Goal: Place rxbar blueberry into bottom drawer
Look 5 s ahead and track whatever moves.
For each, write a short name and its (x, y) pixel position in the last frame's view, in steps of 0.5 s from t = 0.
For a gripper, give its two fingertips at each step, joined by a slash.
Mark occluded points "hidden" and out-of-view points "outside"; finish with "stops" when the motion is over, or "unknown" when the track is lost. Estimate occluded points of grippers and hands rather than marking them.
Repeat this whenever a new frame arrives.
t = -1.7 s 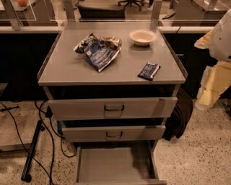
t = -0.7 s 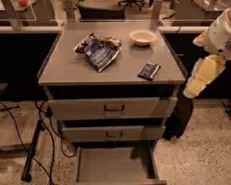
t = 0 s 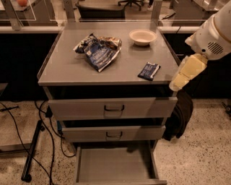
robot gripper with yellow fingers: (173, 88)/(186, 41) (168, 82)/(184, 37) (167, 80)/(183, 36) (162, 82)/(179, 41) (156, 82)/(174, 44) (149, 80)/(168, 47) (146, 79)/(165, 48) (145, 79)/(164, 49) (145, 79)/(163, 50) (144, 78)/(160, 53) (143, 78)/(157, 56)

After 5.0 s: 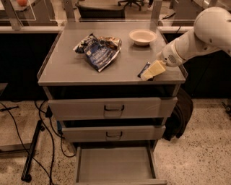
blue rxbar blueberry bar: (149, 71) (149, 71) (149, 71) (149, 71) (148, 72) (147, 73) (147, 72) (147, 67) (149, 65) (155, 68) (162, 84)
robot gripper with yellow fingers: (143, 78)/(157, 56) (140, 79)/(154, 56) (140, 80)/(153, 58) (141, 80)/(151, 61) (141, 80)/(149, 64) (142, 79)/(147, 67) (142, 78)/(146, 66) (142, 73)/(146, 61) (145, 71)/(149, 58) (151, 75)/(154, 60) (158, 93)/(161, 74)

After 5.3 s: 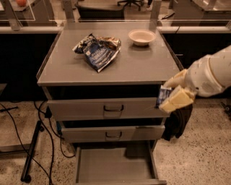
blue rxbar blueberry bar: (165, 98) (165, 103) (164, 116) (151, 133) (147, 137) (142, 148) (131, 157) (124, 164) (123, 167) (123, 165) (123, 164)
robot gripper with yellow fingers: (162, 108)/(164, 86) (162, 113)/(165, 91) (160, 126)/(162, 103) (147, 143)/(149, 121) (144, 147)/(146, 126) (139, 158)/(140, 137) (128, 167)/(129, 147) (121, 173)/(122, 155) (121, 176)/(121, 158) (121, 174)/(121, 156) (121, 172)/(122, 155)

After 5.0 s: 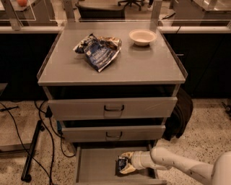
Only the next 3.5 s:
blue rxbar blueberry bar: (123, 164) (122, 163) (120, 163) (119, 163) (117, 163) stops
robot gripper with yellow fingers: (121, 172)/(122, 155) (120, 170)/(120, 155) (118, 169)/(119, 154) (117, 169)/(118, 154) (116, 169)/(116, 155) stops

